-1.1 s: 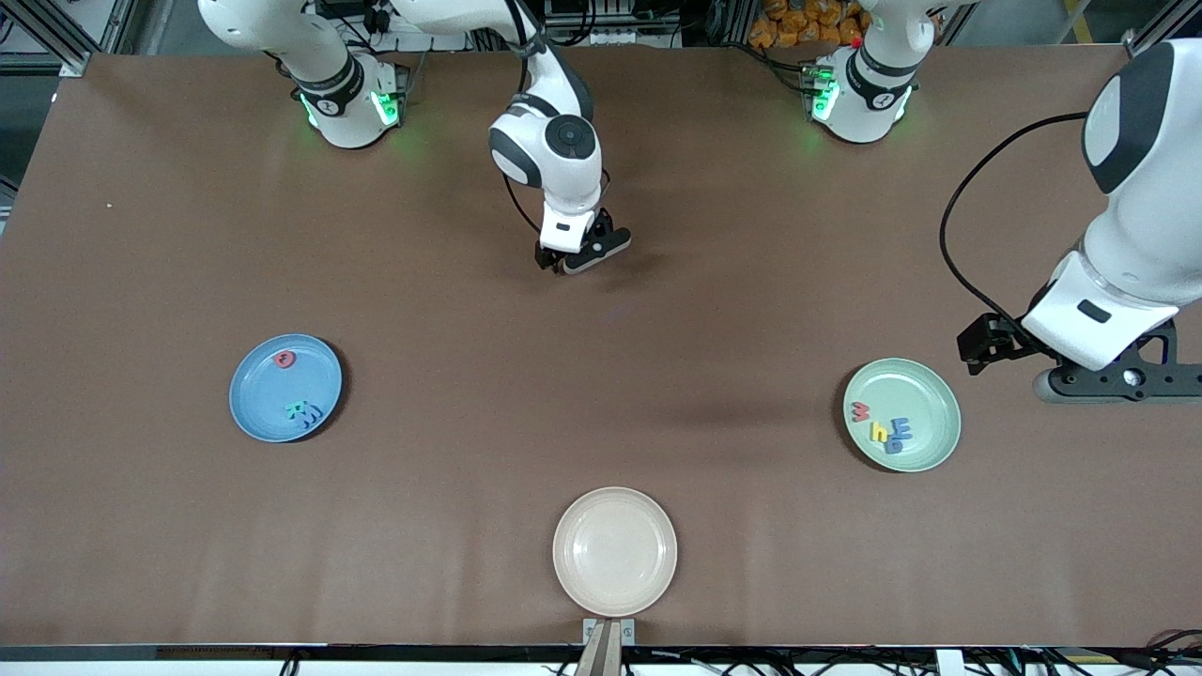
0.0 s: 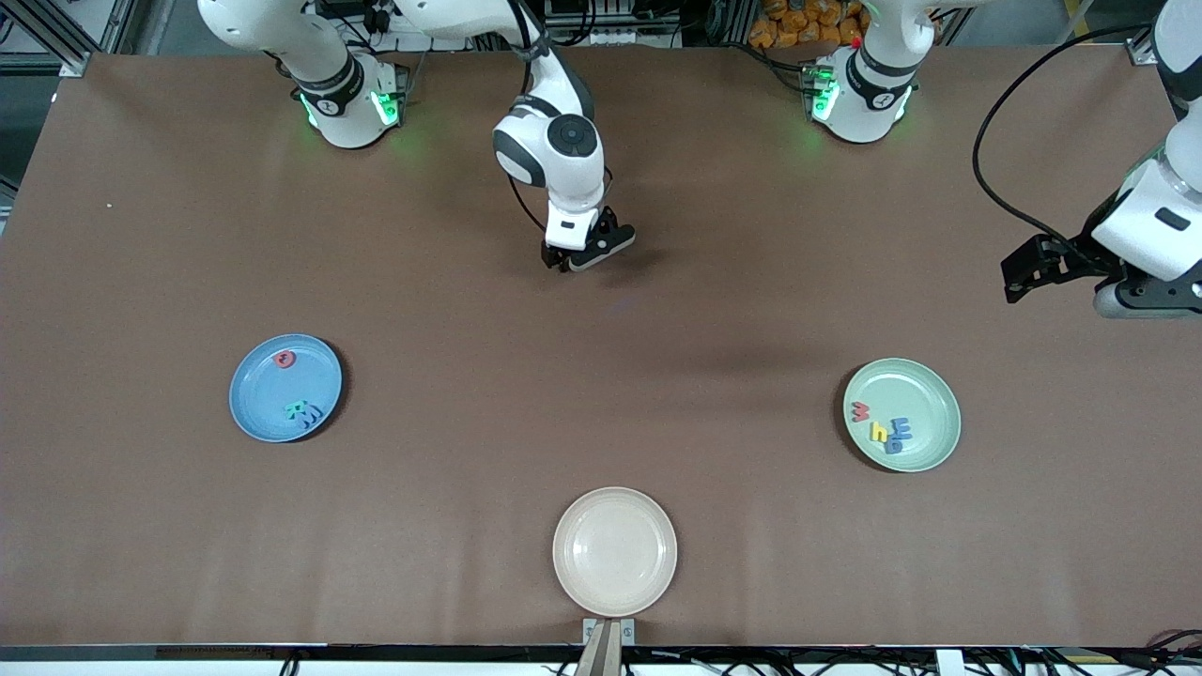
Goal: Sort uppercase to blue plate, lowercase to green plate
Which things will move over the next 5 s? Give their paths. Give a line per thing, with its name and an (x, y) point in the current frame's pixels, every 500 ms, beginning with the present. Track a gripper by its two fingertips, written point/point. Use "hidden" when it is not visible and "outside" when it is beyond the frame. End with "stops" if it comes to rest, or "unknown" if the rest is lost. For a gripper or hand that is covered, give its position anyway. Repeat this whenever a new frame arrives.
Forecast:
robot's left gripper: (1011, 297)/(1094, 296) (1019, 276)/(1097, 274) (999, 275)/(1078, 276) (1003, 282)/(1081, 283) stops
robot's right gripper: (561, 266)/(599, 246) (561, 266)/(599, 245) (564, 263)/(601, 242) (574, 259)/(593, 249) (573, 263)/(586, 255) (520, 302)/(535, 292) (400, 369)/(415, 359) (294, 393)/(310, 384) (248, 394)/(279, 380) (217, 390)/(267, 374) (172, 374)/(231, 359)

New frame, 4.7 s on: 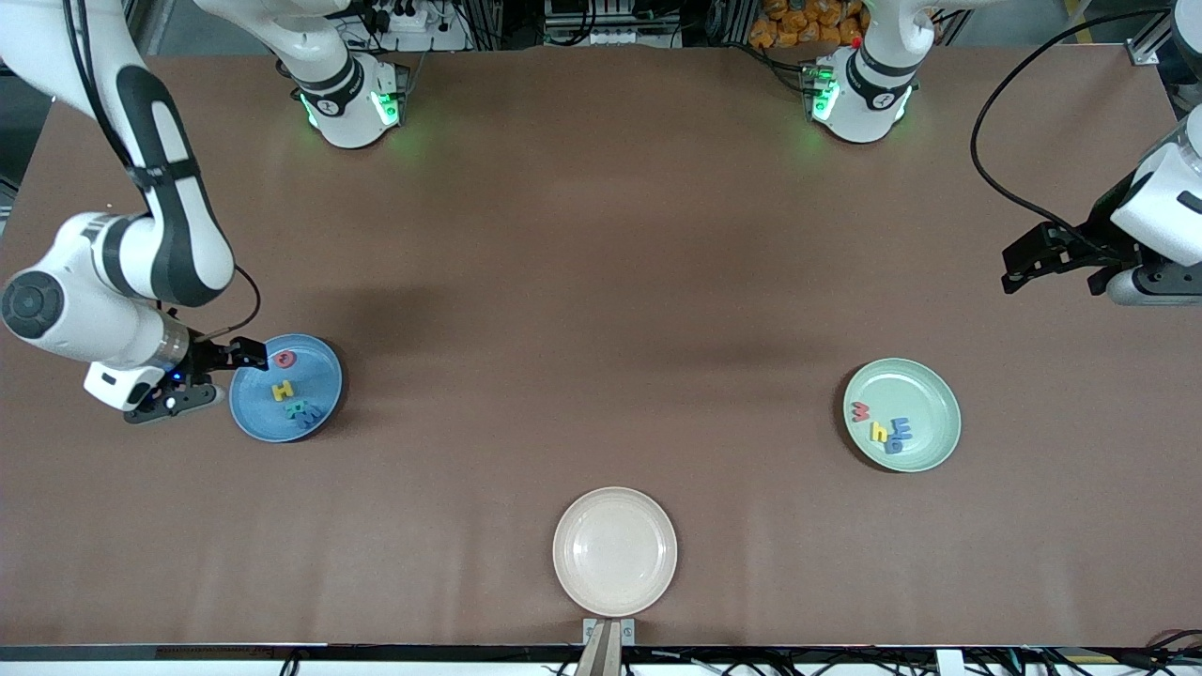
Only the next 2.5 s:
robot's right gripper: (211, 381)/(263, 366) (146, 360)/(206, 346) (97, 302)/(168, 295) (46, 265)/(126, 260) (59, 246)/(136, 238) (63, 247)/(143, 237)

